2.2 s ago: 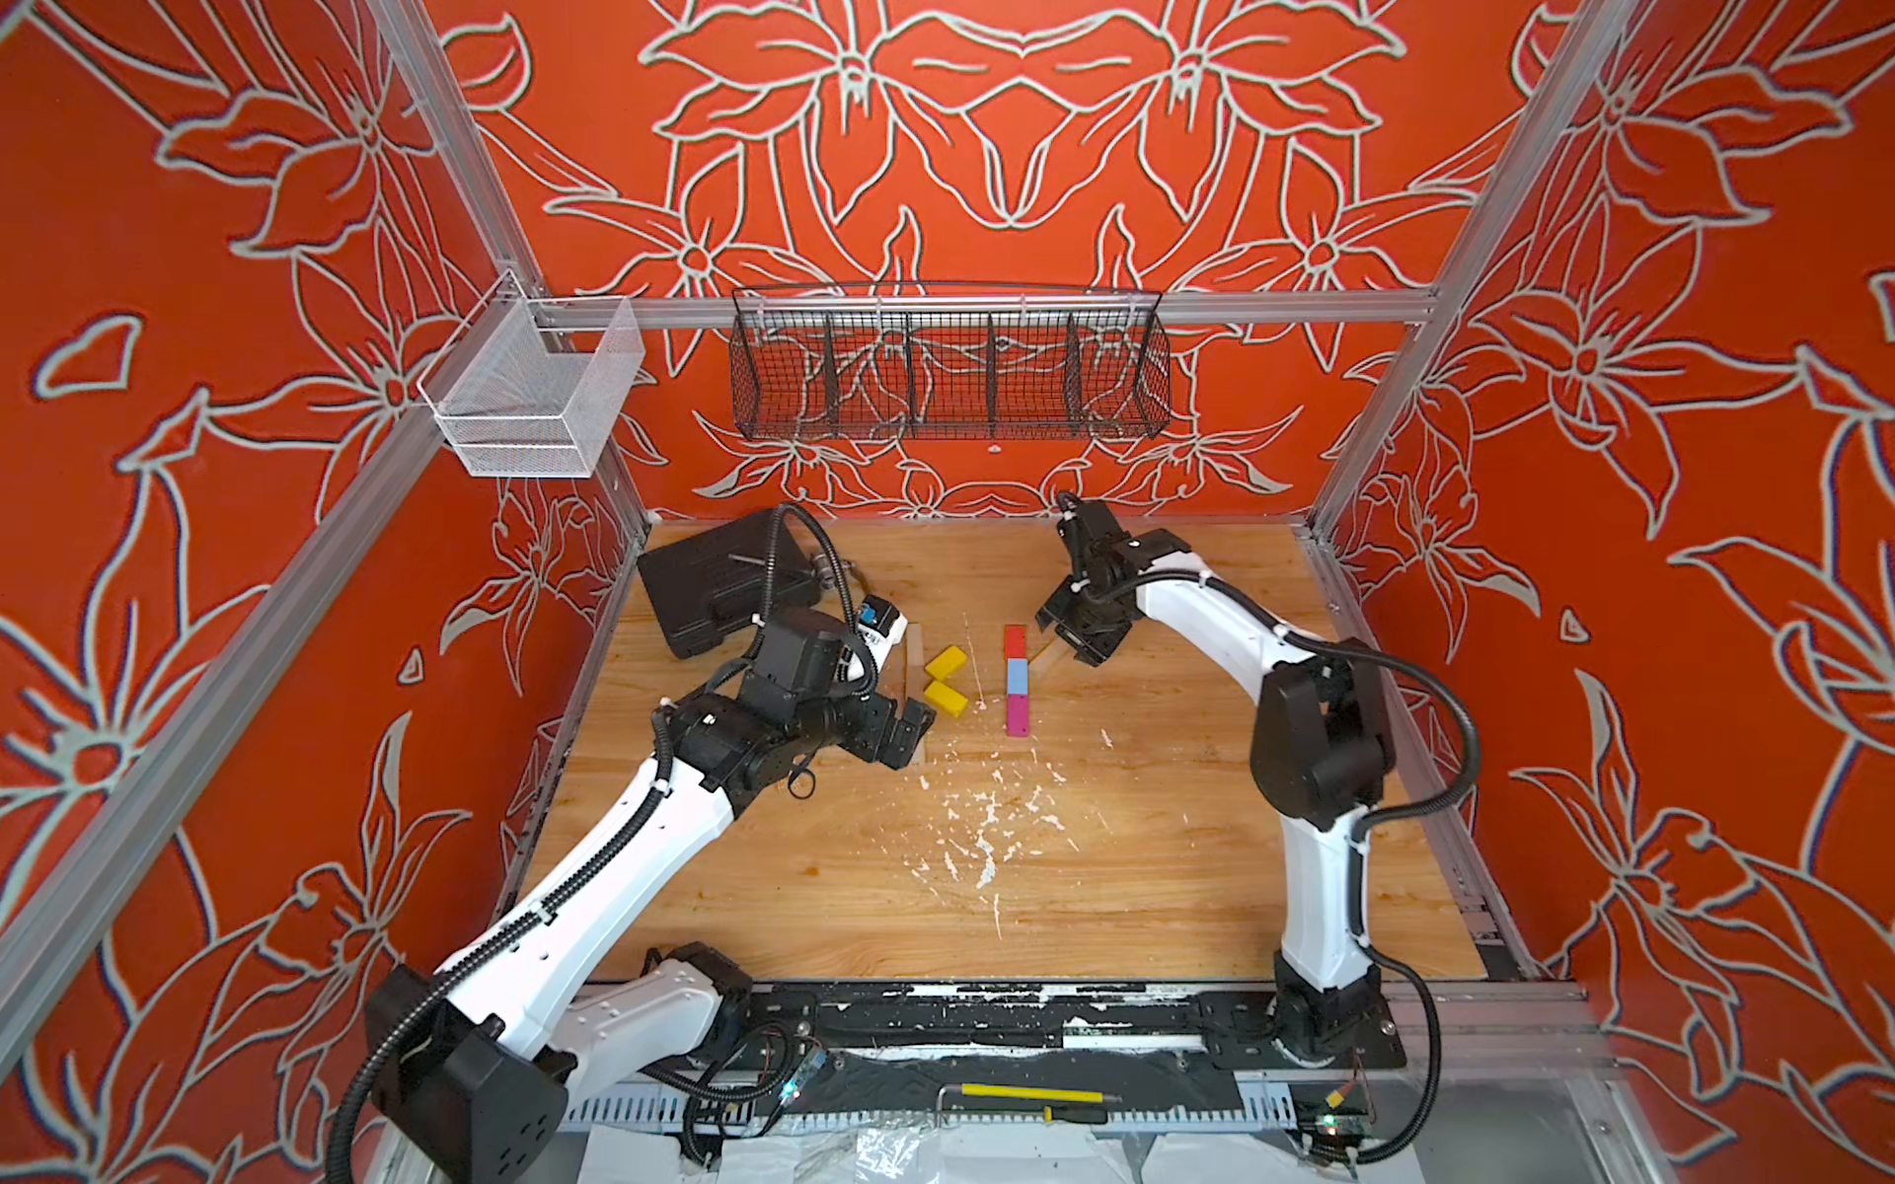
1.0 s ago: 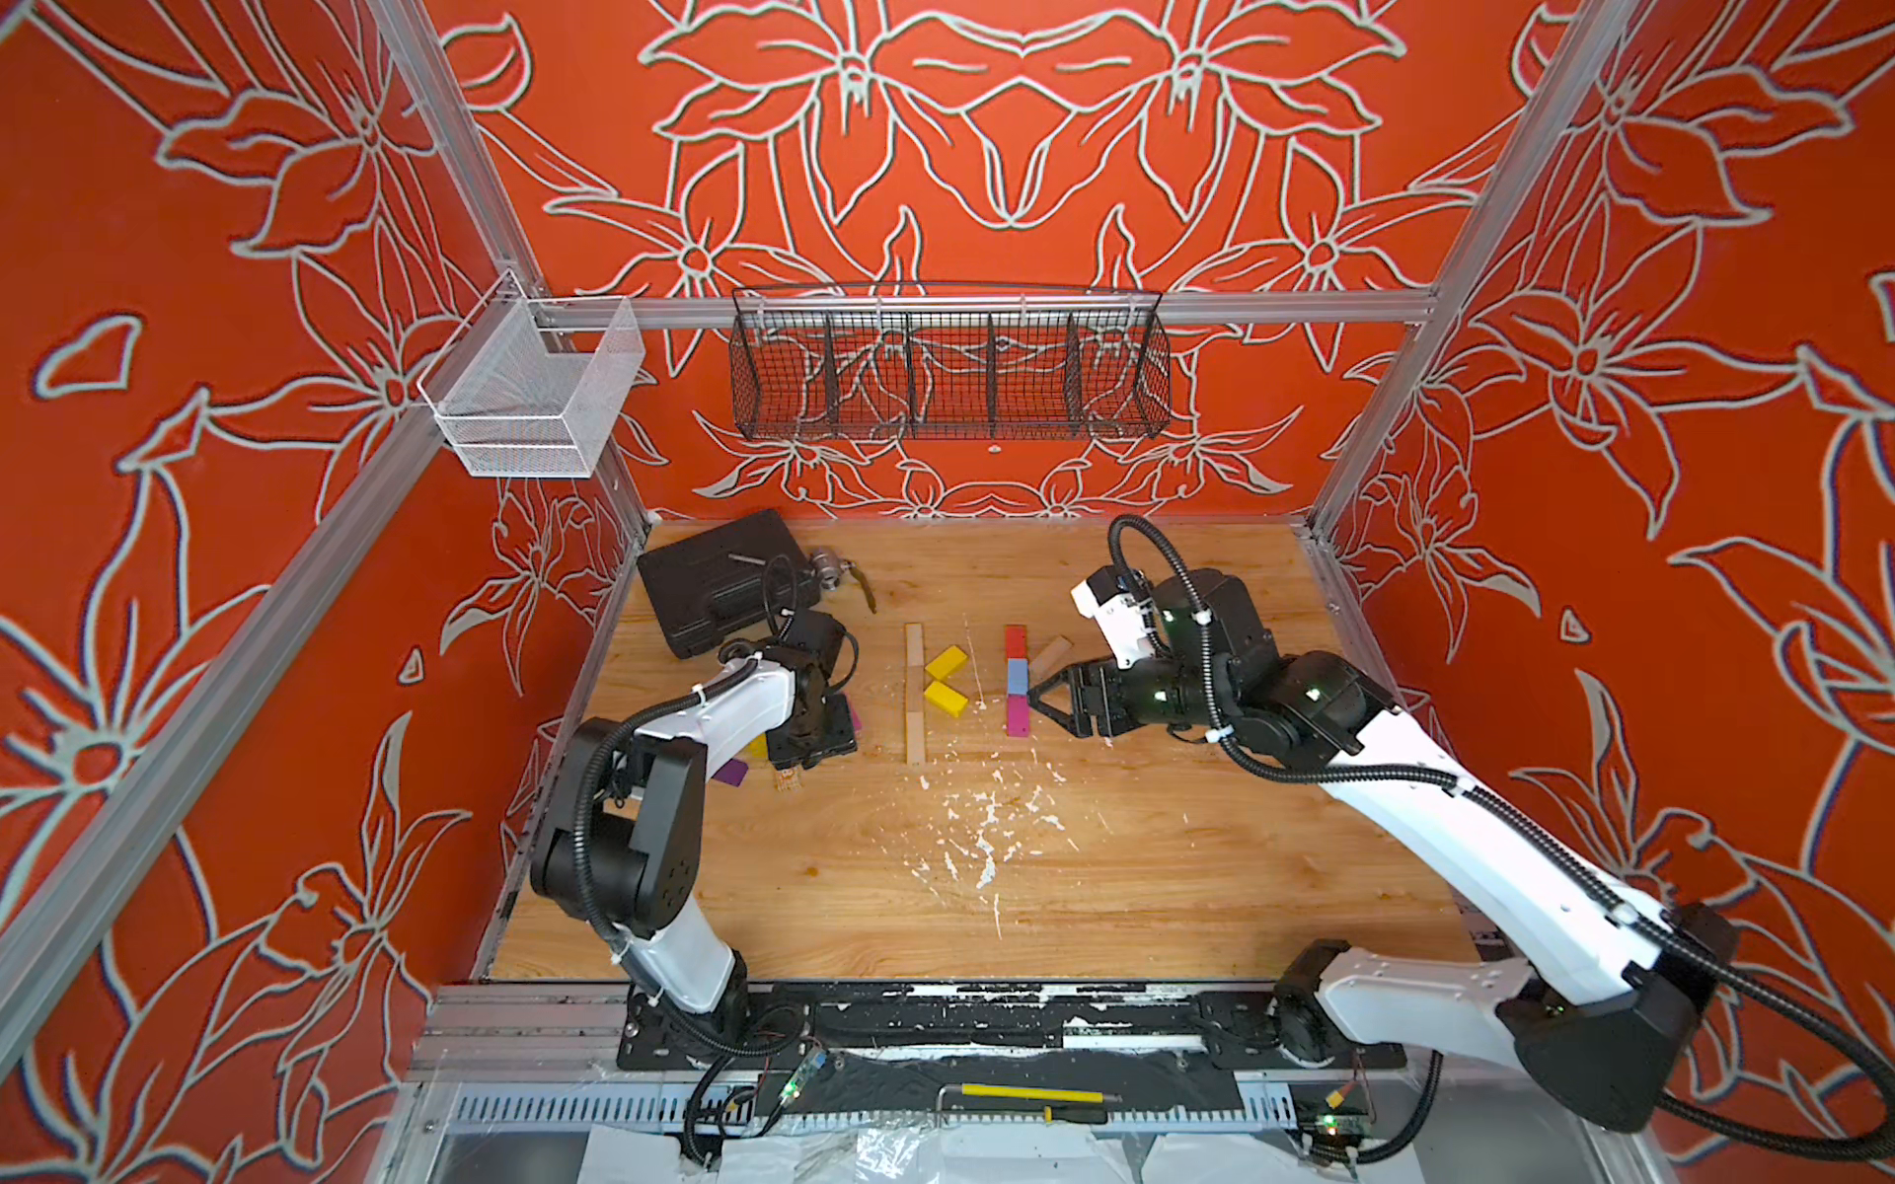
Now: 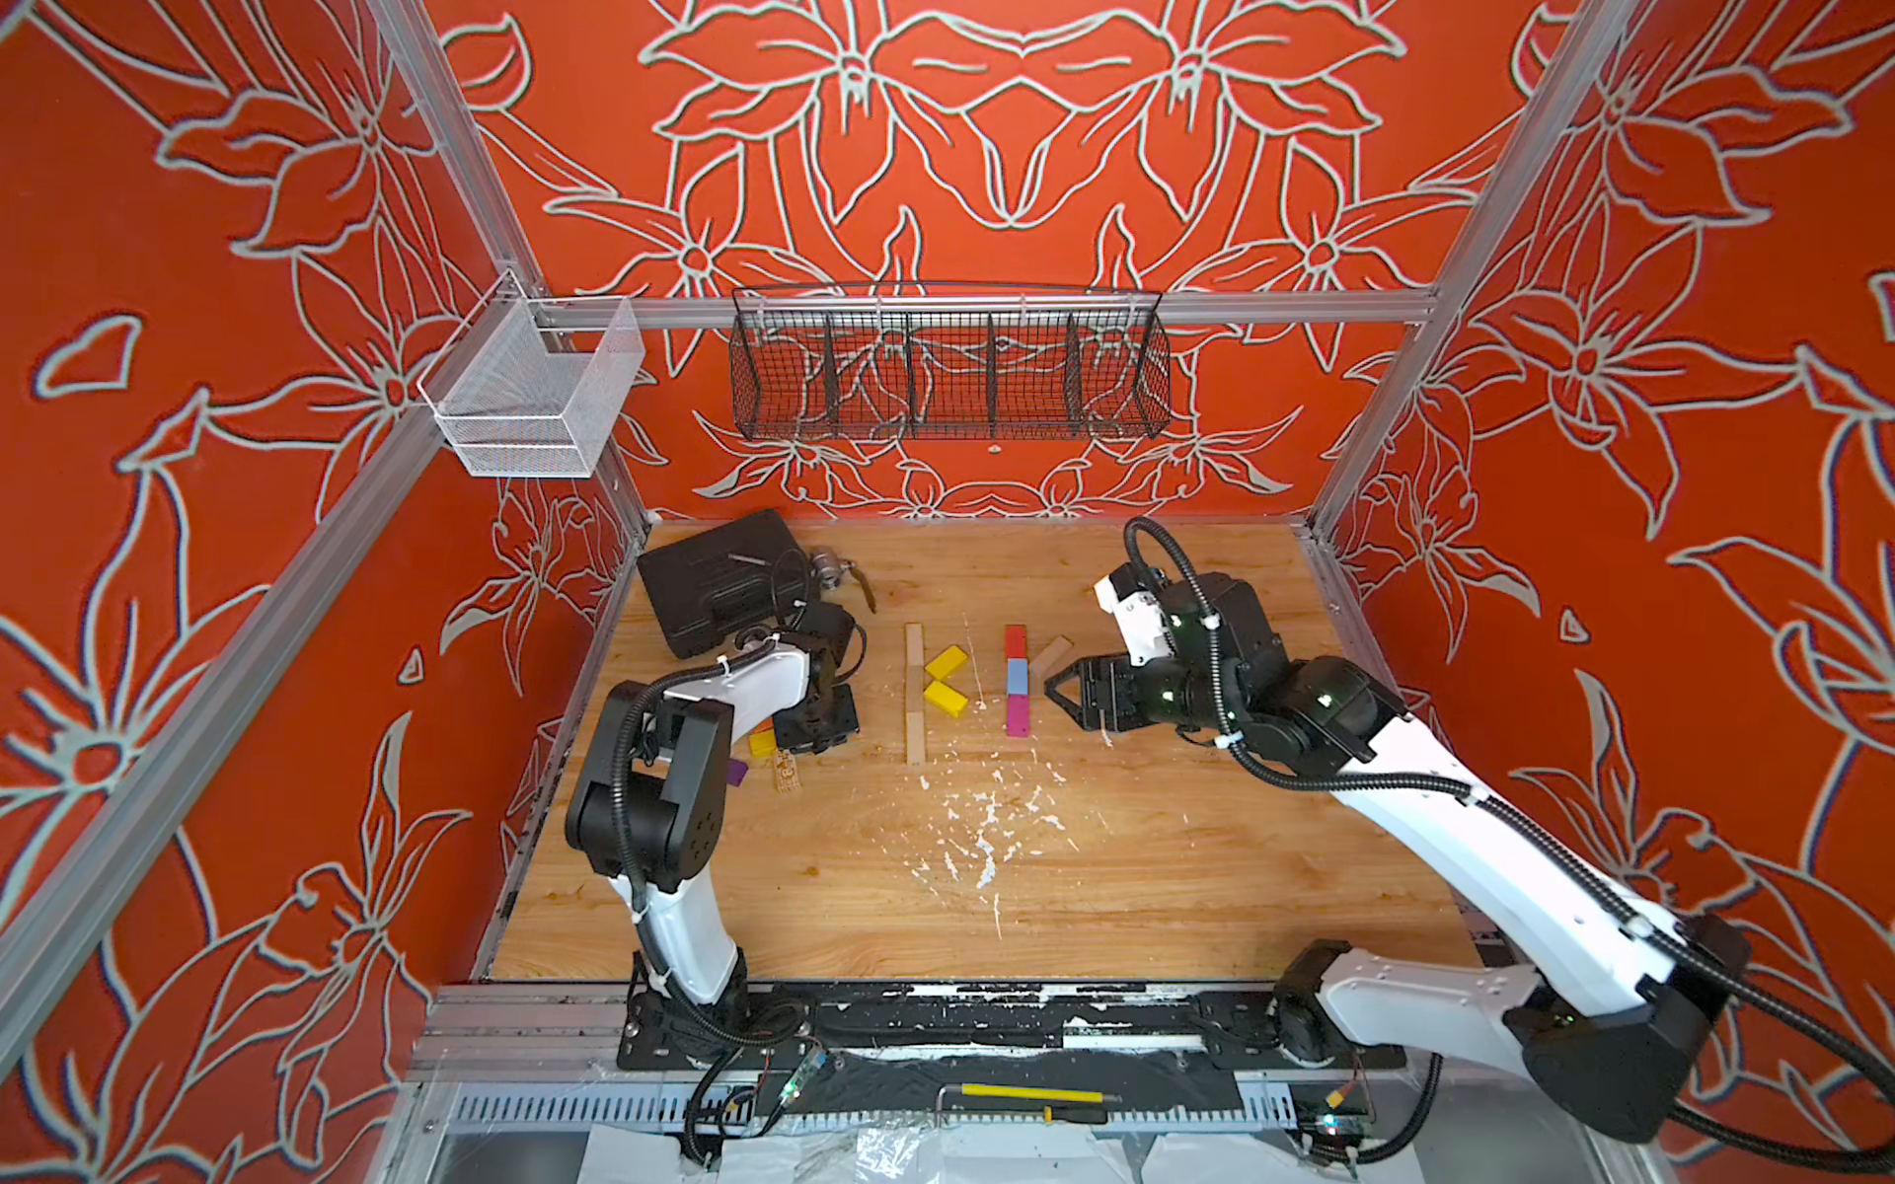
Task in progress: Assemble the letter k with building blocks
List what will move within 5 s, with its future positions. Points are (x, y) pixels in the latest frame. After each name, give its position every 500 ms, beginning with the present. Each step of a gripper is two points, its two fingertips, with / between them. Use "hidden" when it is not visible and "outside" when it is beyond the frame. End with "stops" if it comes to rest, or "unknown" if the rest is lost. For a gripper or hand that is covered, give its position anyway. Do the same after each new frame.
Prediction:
left gripper: (829, 737)/(808, 746) (856, 707)/(835, 716) (1045, 716)/(1024, 722) (1099, 743)/(1075, 740) (1083, 729)/(1057, 745) (1044, 704)/(1018, 748) (1010, 716)/(968, 757) (1008, 710)/(958, 747) (990, 712)/(939, 746) (967, 715)/(915, 744) (947, 707)/(897, 737)
right gripper: (1045, 690)/(1081, 728) (1093, 675)/(1116, 713) (1146, 693)/(1167, 728) (1158, 704)/(1179, 743) (1149, 716)/(1171, 748) (1127, 721)/(1153, 741) (1077, 711)/(1110, 722) (1072, 716)/(1102, 723) (1070, 718)/(1097, 724) (1068, 711)/(1090, 723) (1062, 701)/(1080, 725)

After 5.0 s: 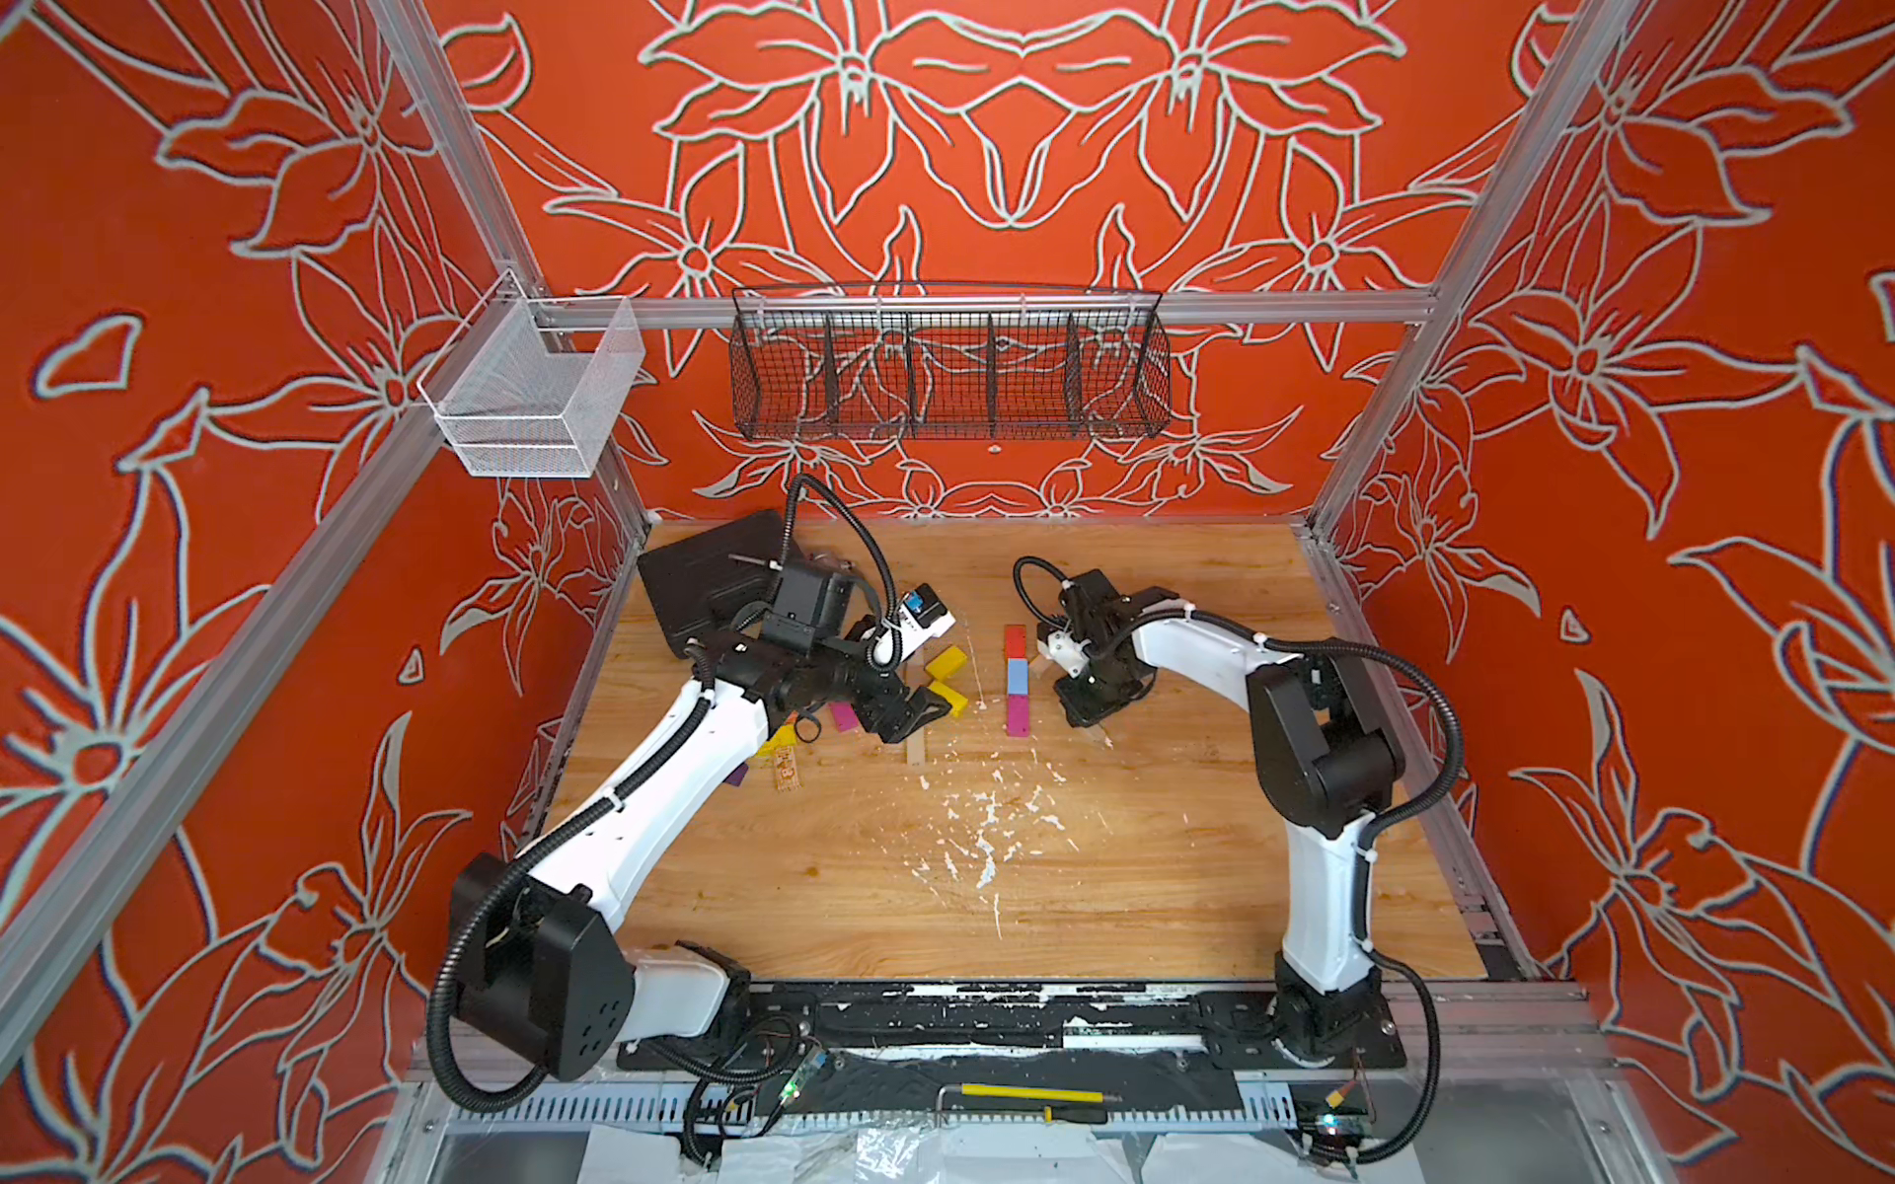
left gripper: (947, 707)/(897, 737) (941, 700)/(891, 732) (937, 693)/(887, 726) (933, 687)/(885, 722) (933, 687)/(885, 721) (933, 687)/(885, 719) (933, 686)/(885, 719) (932, 683)/(885, 718) (926, 669)/(884, 705) (896, 622)/(871, 666) (855, 680)/(824, 712)
right gripper: (1063, 702)/(1081, 725) (1052, 694)/(1070, 716) (1046, 689)/(1063, 708) (1042, 687)/(1057, 705) (1041, 684)/(1056, 704) (1039, 684)/(1054, 702) (1039, 684)/(1054, 702) (1036, 681)/(1055, 702) (1044, 661)/(1065, 684) (1098, 621)/(1121, 664) (1092, 664)/(1118, 703)

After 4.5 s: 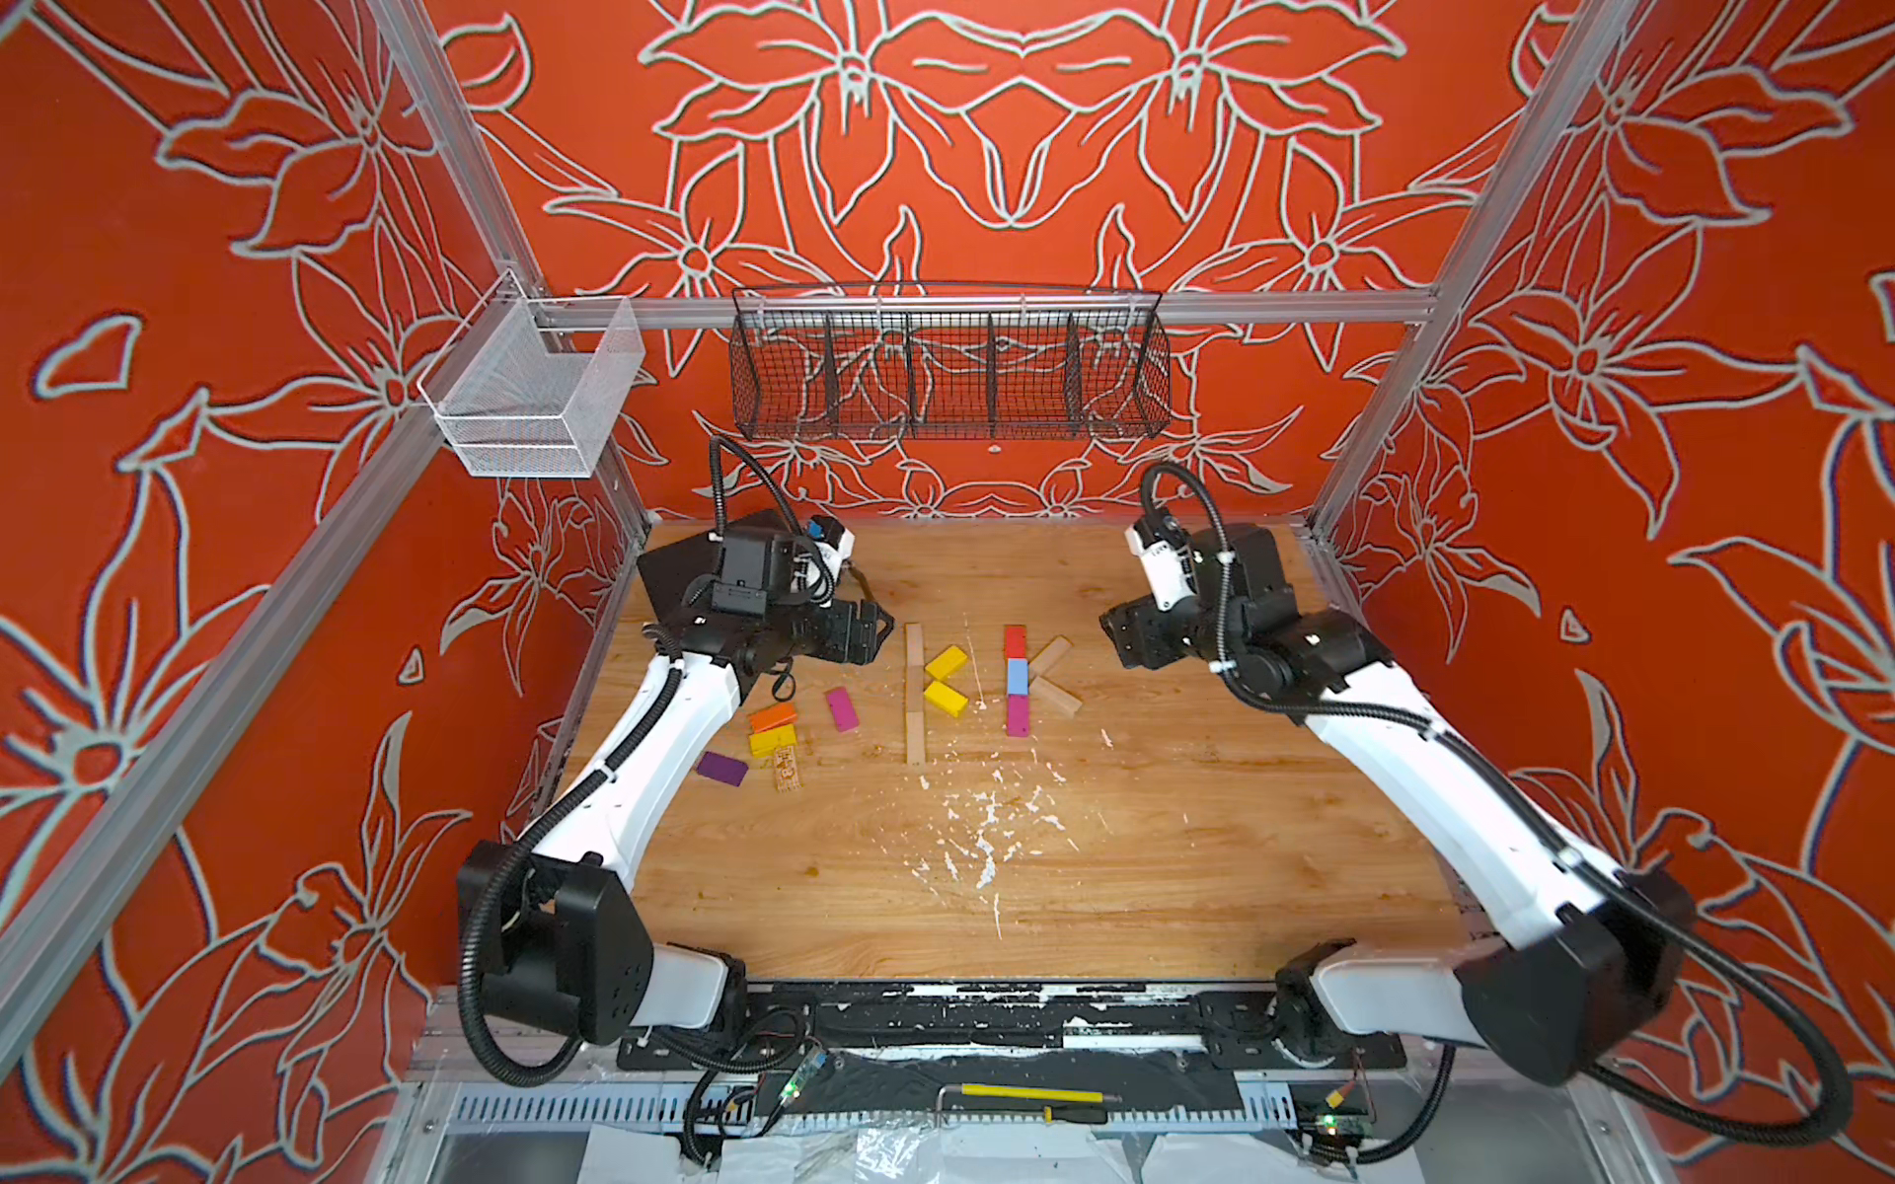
printed wooden block: (785, 773) (785, 773) (785, 773) hidden hidden hidden hidden hidden hidden hidden (1137, 743)
left gripper: (894, 619)/(871, 663) (852, 684)/(820, 715) (824, 744)/(777, 769) (809, 766)/(768, 781) (800, 767)/(774, 776) (852, 742)/(828, 750) (1083, 693)/(1062, 697) (1173, 757)/(1149, 753) (1166, 764)/(1138, 757) (1145, 749)/(1109, 752) (1084, 711)/(1047, 746)
right gripper: (1102, 619)/(1125, 663) (1092, 667)/(1117, 706) (1068, 709)/(1100, 742) (1075, 712)/(1107, 747) (1083, 707)/(1114, 744) (1113, 697)/(1136, 733) (1208, 690)/(1219, 716) (1267, 739)/(1285, 763) (1264, 746)/(1283, 770) (1241, 739)/(1261, 762) (1198, 723)/(1217, 744)

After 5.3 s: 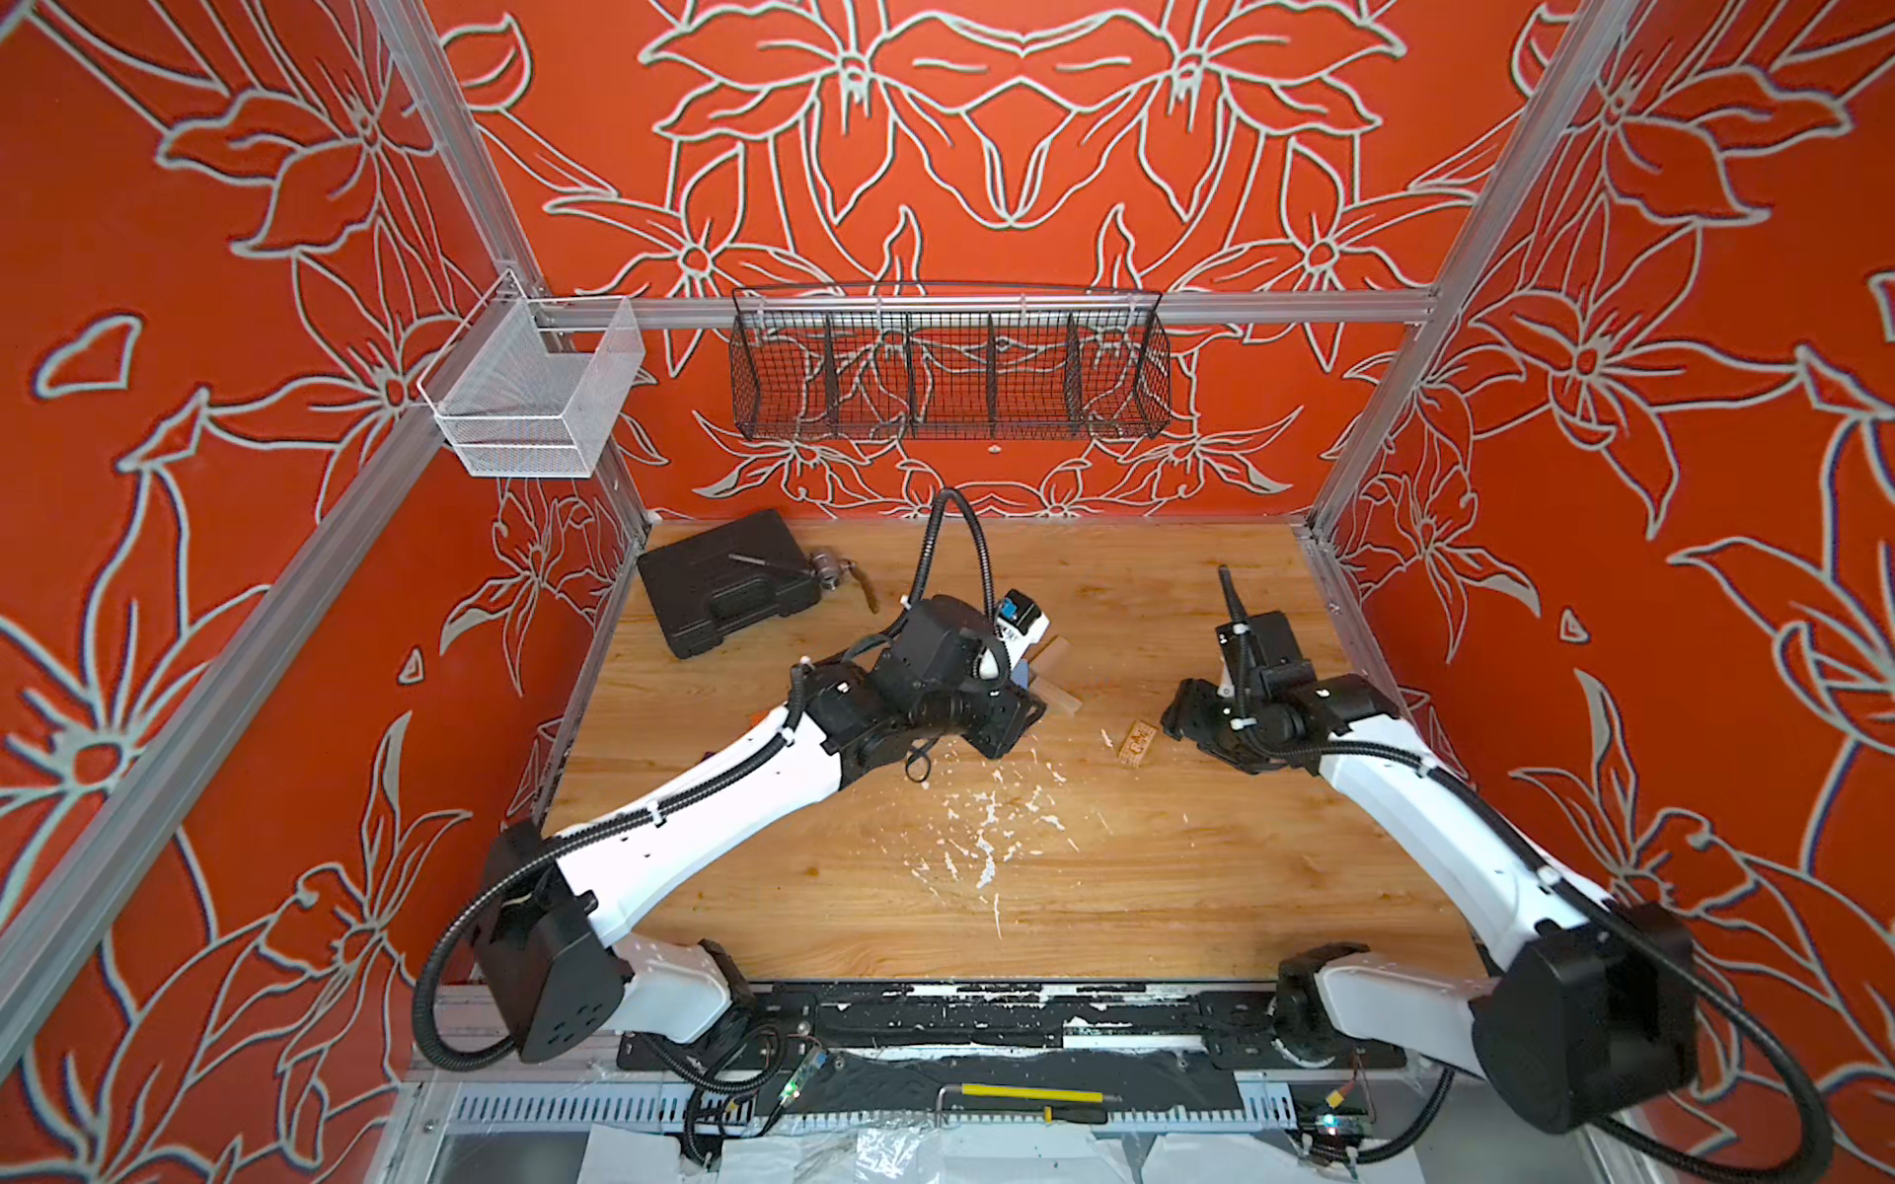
printed wooden block: (1137, 743) (1137, 743) (1136, 735) (1132, 698) (1128, 660) (1116, 644) stops
left gripper: (1042, 707)/(1001, 755) (1018, 765)/(961, 805) (1030, 781)/(968, 817) (1029, 778)/(967, 815) (1027, 776)/(965, 814) (1022, 765)/(960, 804) (1022, 759)/(959, 797) (1020, 756)/(957, 794) (1019, 752)/(956, 793) (989, 716)/(948, 766) (897, 703)/(891, 753)
right gripper: (1164, 719)/(1184, 740) (1126, 733)/(1158, 748) (1116, 724)/(1148, 738) (1113, 689)/(1142, 701) (1110, 654)/(1137, 663) (1100, 636)/(1128, 642) (1094, 633)/(1123, 639) (1093, 635)/(1124, 641) (1090, 639)/(1128, 645) (1119, 616)/(1145, 639) (1088, 649)/(1120, 683)

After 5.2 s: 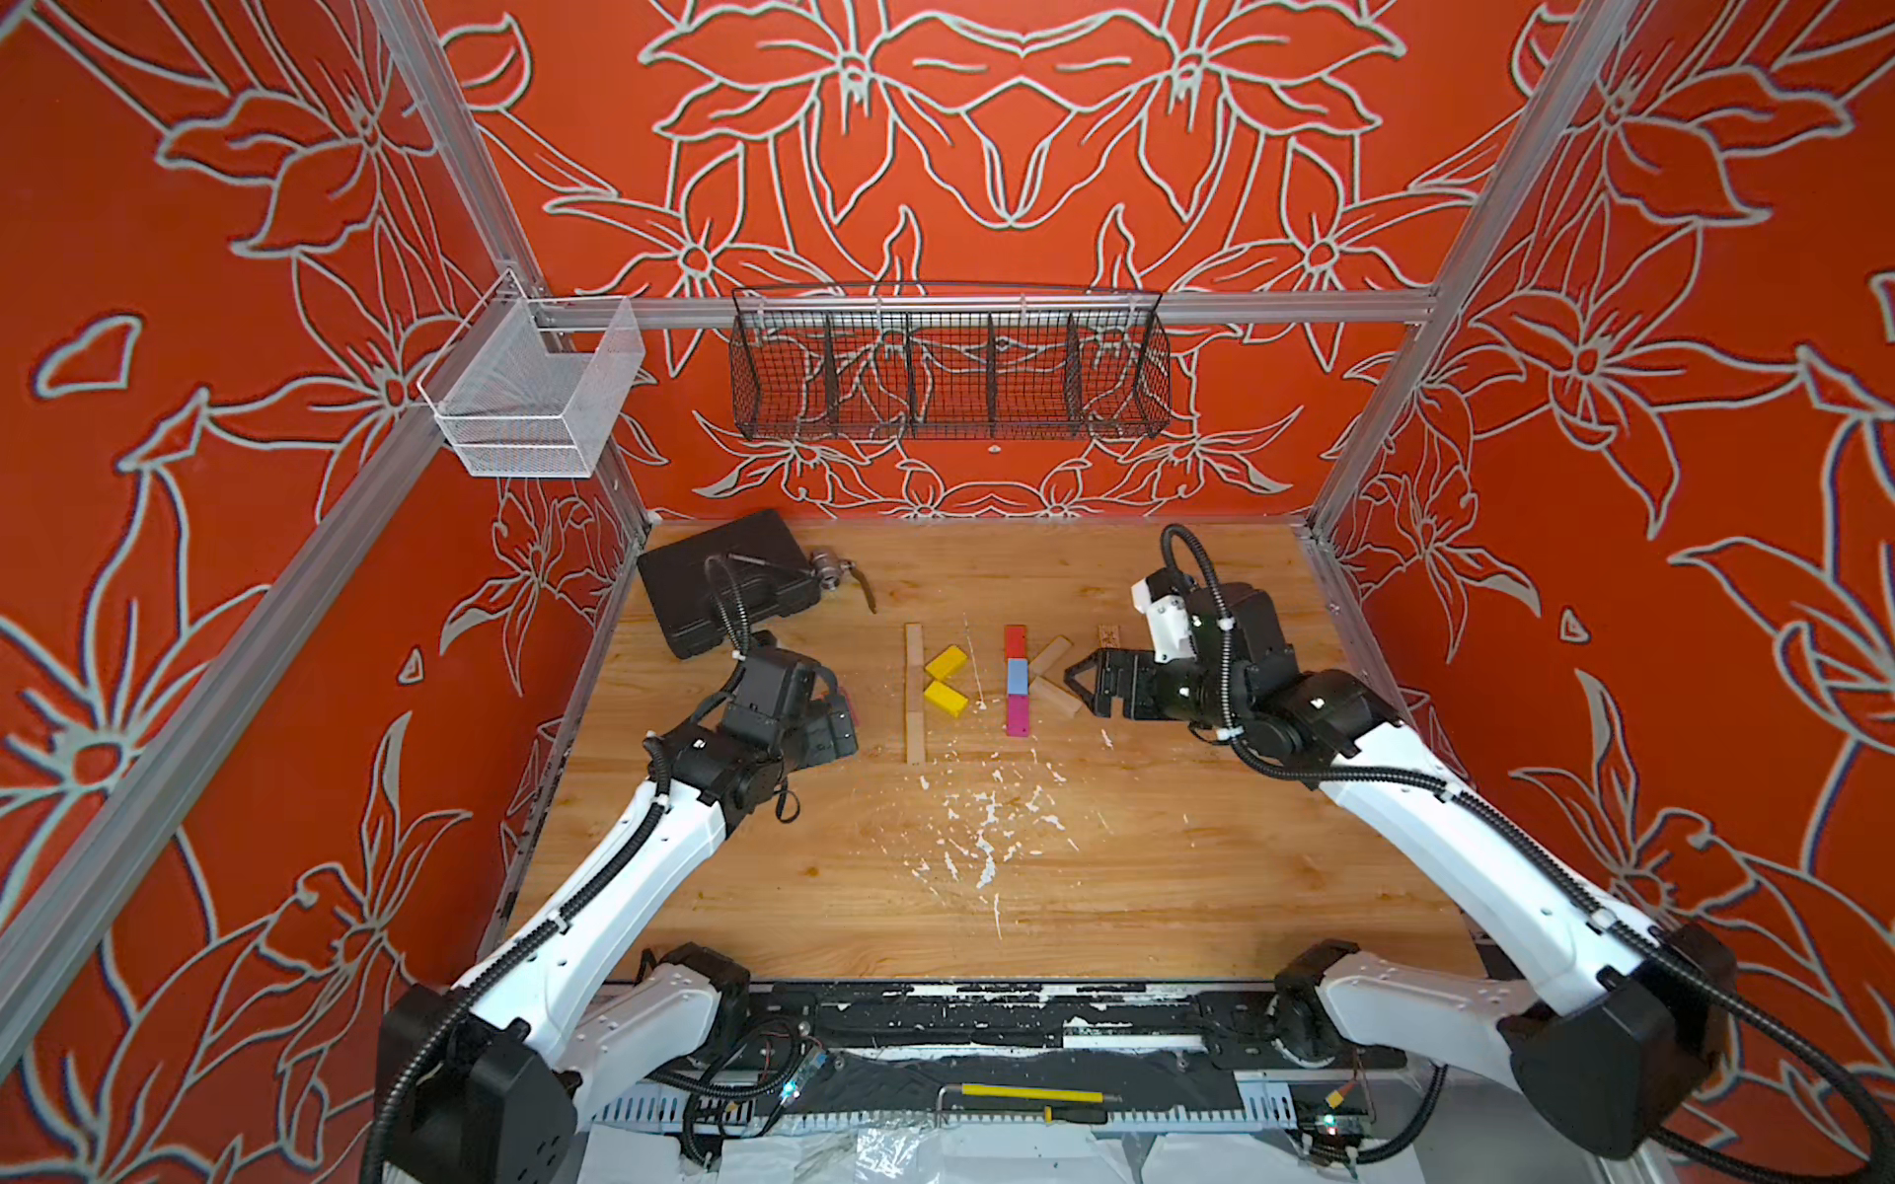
left gripper: (844, 704)/(856, 752) (779, 734)/(749, 773) (749, 767)/(714, 793) (737, 760)/(715, 775) (775, 725)/(752, 739) (965, 672)/(943, 684) (1121, 710)/(1097, 713) (1141, 722)/(1115, 722) (1137, 720)/(1097, 724) (1090, 707)/(1047, 734) (1043, 695)/(996, 744)
right gripper: (1060, 678)/(1099, 713) (1048, 678)/(1084, 713) (1057, 675)/(1093, 713) (1060, 667)/(1093, 703) (1079, 651)/(1107, 682) (1152, 630)/(1175, 658) (1198, 655)/(1214, 686) (1228, 661)/(1238, 693) (1219, 664)/(1232, 696) (1184, 670)/(1202, 696) (1150, 677)/(1172, 696)

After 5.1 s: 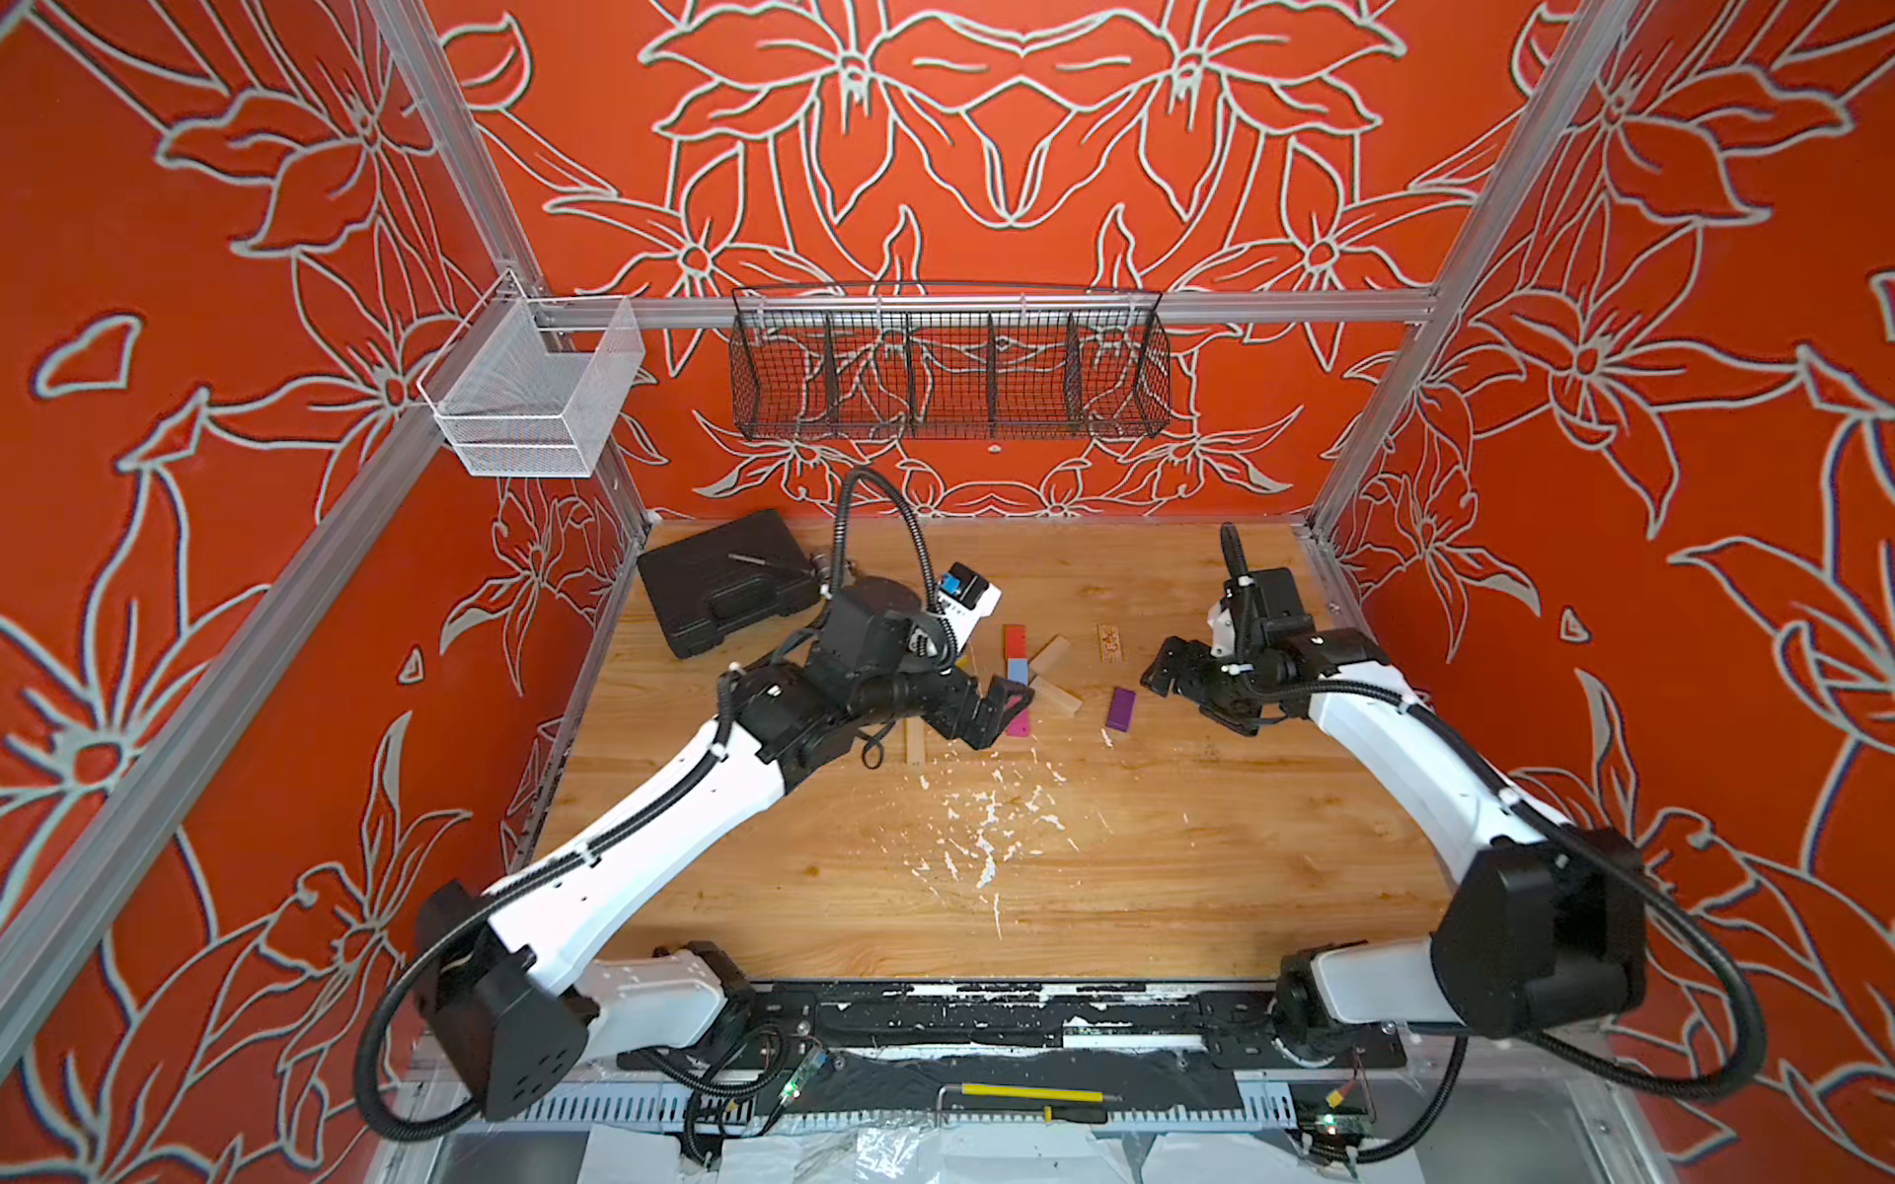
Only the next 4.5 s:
left gripper: (1033, 693)/(986, 746) (997, 720)/(943, 770) (992, 713)/(935, 760) (993, 712)/(934, 756) stops
right gripper: (1143, 678)/(1167, 696) (1113, 690)/(1144, 704) (1102, 699)/(1136, 709) (1108, 697)/(1136, 702) (1110, 678)/(1140, 681) stops

